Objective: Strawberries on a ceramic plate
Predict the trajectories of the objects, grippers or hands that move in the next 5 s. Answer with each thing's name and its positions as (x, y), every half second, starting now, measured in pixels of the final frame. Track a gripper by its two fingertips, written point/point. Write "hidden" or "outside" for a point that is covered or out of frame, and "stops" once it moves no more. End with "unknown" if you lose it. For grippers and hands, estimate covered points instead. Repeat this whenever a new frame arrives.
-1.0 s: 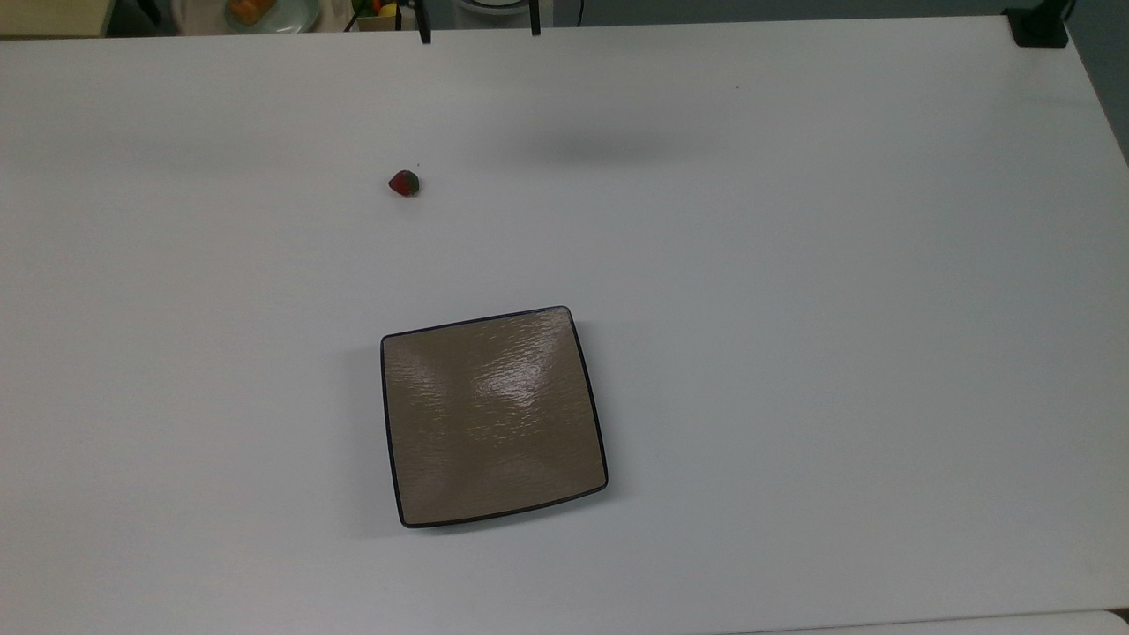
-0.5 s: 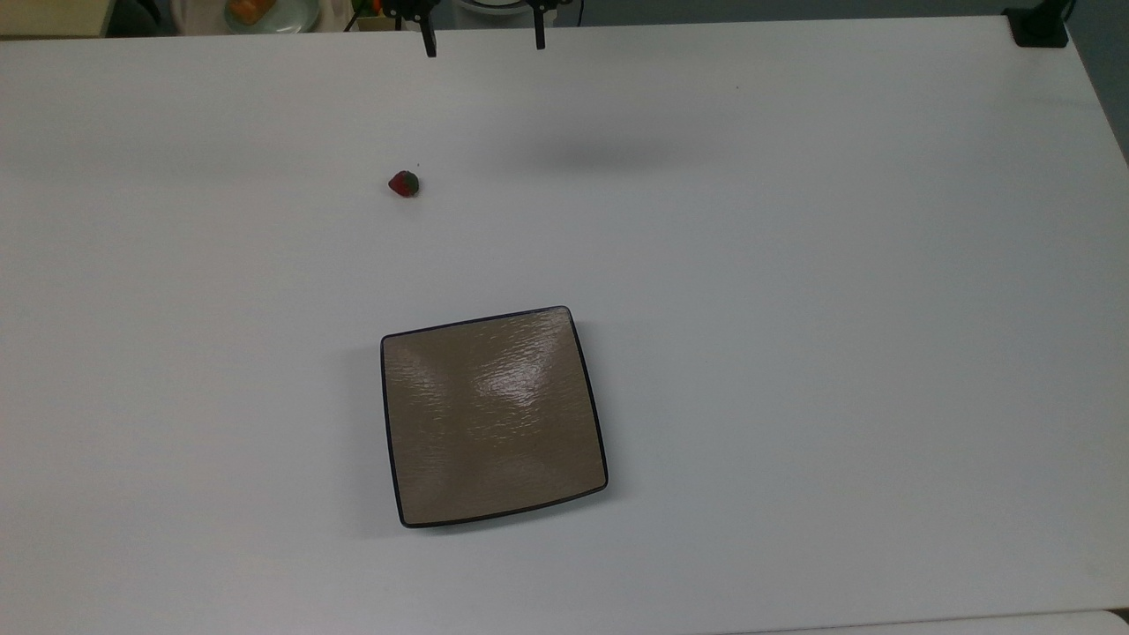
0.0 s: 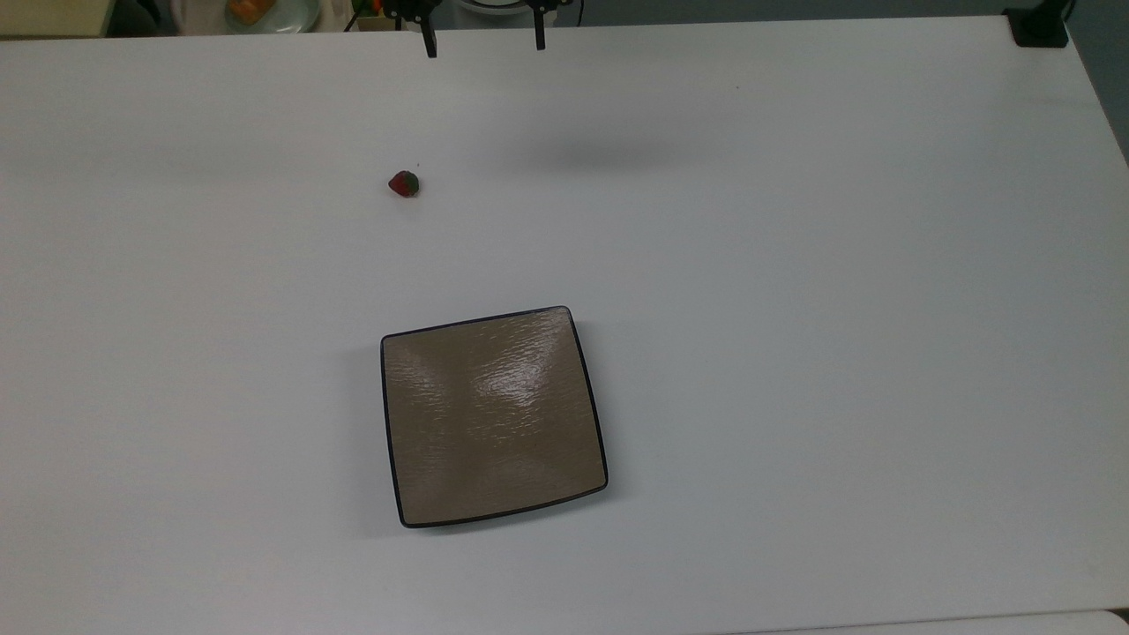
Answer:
red strawberry: (404, 183) (404, 183) (404, 183) (404, 183) (404, 183) (404, 183) (404, 183) (404, 183) (404, 183) (404, 182) (390, 156)
black two-finger gripper: (432, 56)/(542, 48) (430, 59)/(532, 35) (410, 60)/(497, 13) (384, 80)/(467, 34) (378, 126)/(454, 87) (372, 170)/(445, 133) (371, 196)/(439, 160) (379, 203)/(439, 169) (387, 200)/(431, 176) (393, 193)/(420, 179) (379, 169)/(407, 155)

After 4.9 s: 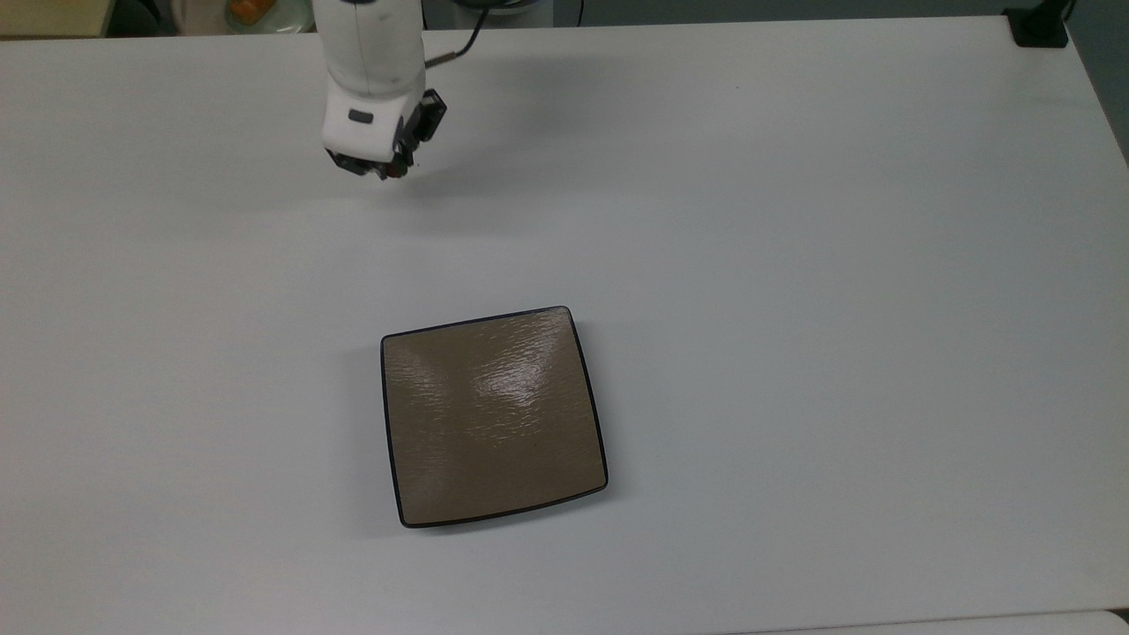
red strawberry: (393, 166) (379, 122) (382, 111) (407, 168) (449, 291) (481, 378) (488, 400) stops
black two-finger gripper: (383, 178)/(409, 164) (367, 136)/(401, 122) (368, 126)/(407, 115) (392, 183)/(431, 176) (432, 303)/(471, 299) (464, 388)/(500, 385) (473, 412)/(509, 409) (459, 413)/(524, 407) (448, 367)/(538, 357) (433, 229)/(537, 218) (418, 78)/(525, 73)

